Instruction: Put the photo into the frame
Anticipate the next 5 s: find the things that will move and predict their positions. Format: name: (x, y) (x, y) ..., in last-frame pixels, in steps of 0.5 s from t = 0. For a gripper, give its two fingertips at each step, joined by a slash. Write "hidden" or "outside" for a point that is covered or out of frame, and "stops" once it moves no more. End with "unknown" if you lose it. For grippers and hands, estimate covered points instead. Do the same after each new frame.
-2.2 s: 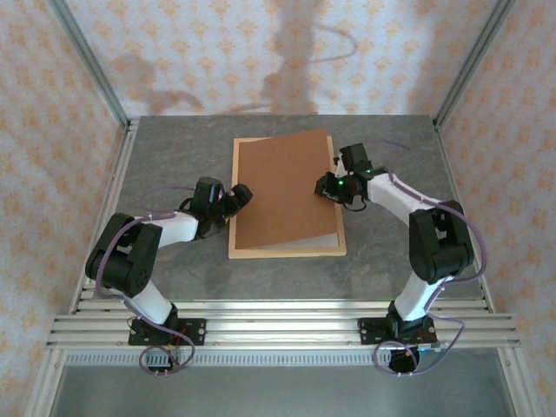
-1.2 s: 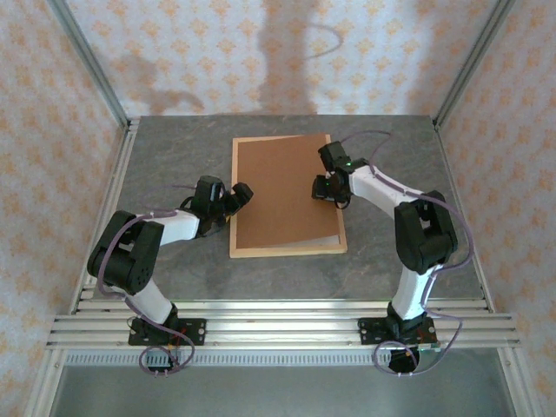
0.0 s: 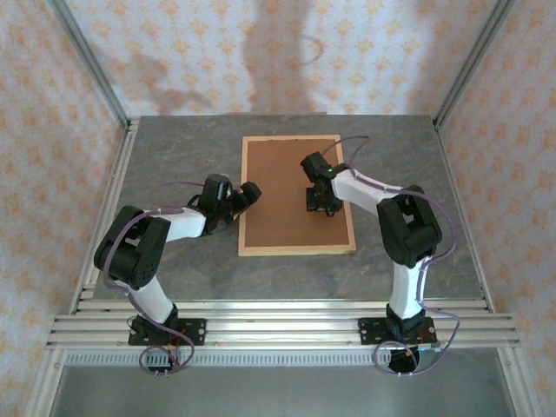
wooden picture frame: (295, 195) (297, 195) (298, 195) (298, 195) (293, 195) (284, 197) stops
brown backing board: (295, 194) (297, 194) (298, 194) (298, 194) (293, 195) (284, 196) stops
robot's left gripper: (241, 209)/(259, 193) (245, 210)/(262, 194) (224, 204)/(248, 193) (232, 213)/(254, 207) (235, 214)/(248, 211) (212, 206)/(239, 198) (212, 179)/(239, 170) (227, 169)/(244, 164) (230, 175)/(239, 173) stops
robot's right gripper: (314, 207)/(328, 206) (313, 207)/(327, 207) (343, 189)/(362, 192) (341, 199)/(359, 203) (333, 207)/(346, 212) (325, 196)/(347, 202) (330, 155)/(355, 165) (328, 155)/(342, 159) (330, 162)/(342, 164) stops

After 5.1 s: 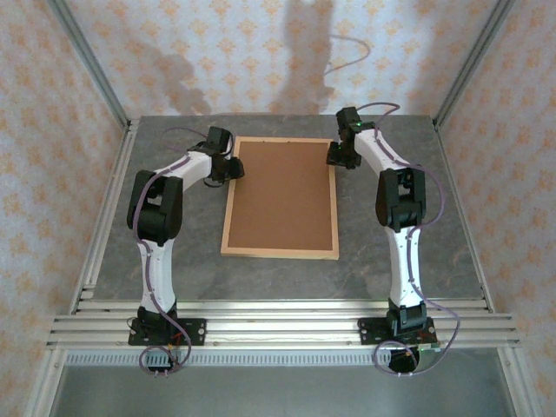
robot's right gripper: (332, 163)/(343, 165) (328, 164)/(340, 167) (323, 166)/(338, 169) (327, 166)/(343, 169) (340, 173)/(357, 177) (332, 199)/(349, 202) (332, 197)/(349, 200) (328, 198)/(344, 202) (327, 197)/(344, 202) (334, 195)/(352, 199) (332, 199)/(349, 203)

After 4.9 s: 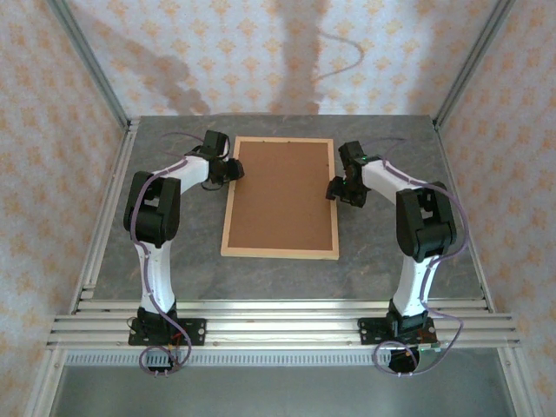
robot's left gripper: (231, 177)/(240, 174) (231, 177)/(240, 174) (231, 177)/(240, 174) (231, 177)/(240, 174) (230, 177)/(239, 174) (230, 177)/(239, 174) (230, 178)/(239, 174) (230, 178)/(239, 174) (229, 179)/(238, 176) (227, 181)/(237, 176) (219, 186)/(239, 178)
robot's right gripper: (332, 199)/(349, 203) (328, 199)/(345, 204) (325, 200)/(342, 206) (325, 200)/(342, 206) (330, 195)/(348, 201) (335, 225)/(354, 230) (334, 236)/(353, 240) (331, 237)/(349, 242) (327, 239)/(345, 245) (329, 234)/(348, 239) (325, 195)/(342, 200)

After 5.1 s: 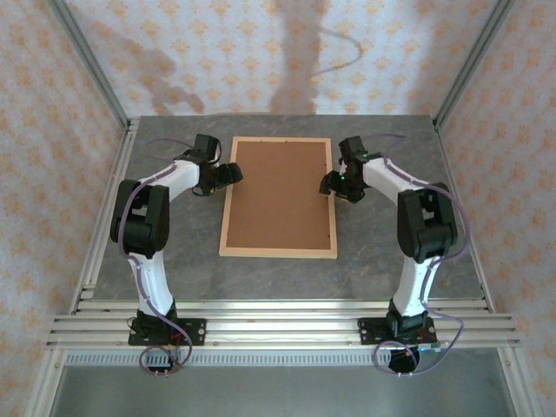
wooden picture frame: (280, 197) (279, 197) (274, 195) (270, 196) stops
brown backing board: (280, 196) (279, 196) (274, 195) (270, 195) stops
robot's left gripper: (216, 186)/(237, 178) (207, 191)/(230, 179) (199, 170)/(222, 159) (199, 158)/(223, 152) (197, 160)/(220, 154) (200, 161)/(223, 154) (203, 163)/(225, 156) (208, 163)/(228, 159) (208, 163)/(229, 159) (209, 163)/(230, 160) (213, 169)/(237, 166)
robot's right gripper: (324, 193)/(341, 198) (326, 192)/(333, 194) (325, 191)/(328, 192) (317, 193)/(321, 193) stops

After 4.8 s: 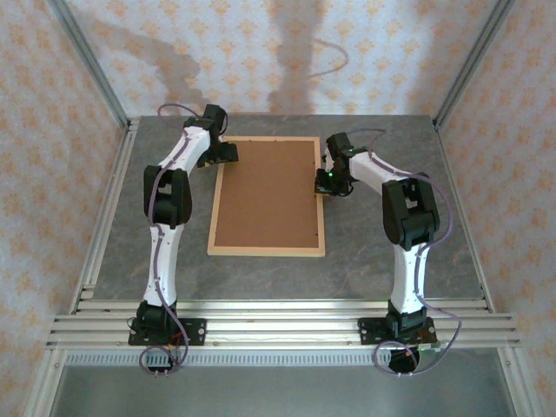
robot's left gripper: (209, 165)/(232, 162) (201, 163)/(225, 158) (200, 162)/(223, 158) (199, 161)/(222, 157) (198, 161)/(220, 156) (198, 162)/(220, 157) (194, 161)/(216, 154) (196, 163)/(217, 156) (199, 164)/(221, 158) (200, 166)/(221, 159) (203, 167)/(223, 160)

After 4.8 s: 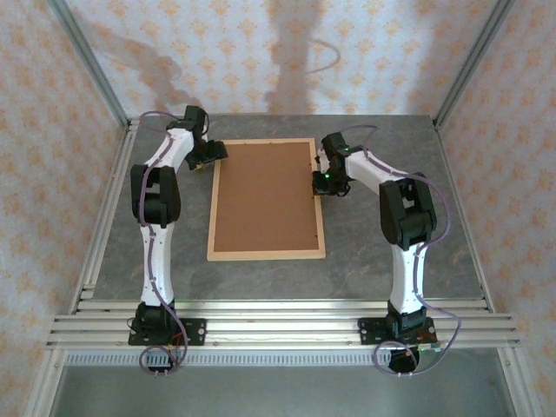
robot's left gripper: (202, 167)/(223, 160) (204, 168)/(224, 160) (207, 168)/(227, 160) (202, 167)/(225, 158) (191, 203)/(215, 193) (190, 203)/(214, 194) (190, 203)/(214, 193) (193, 203)/(217, 193) (191, 204)/(215, 195) (197, 205)/(221, 197) (201, 206)/(225, 198)

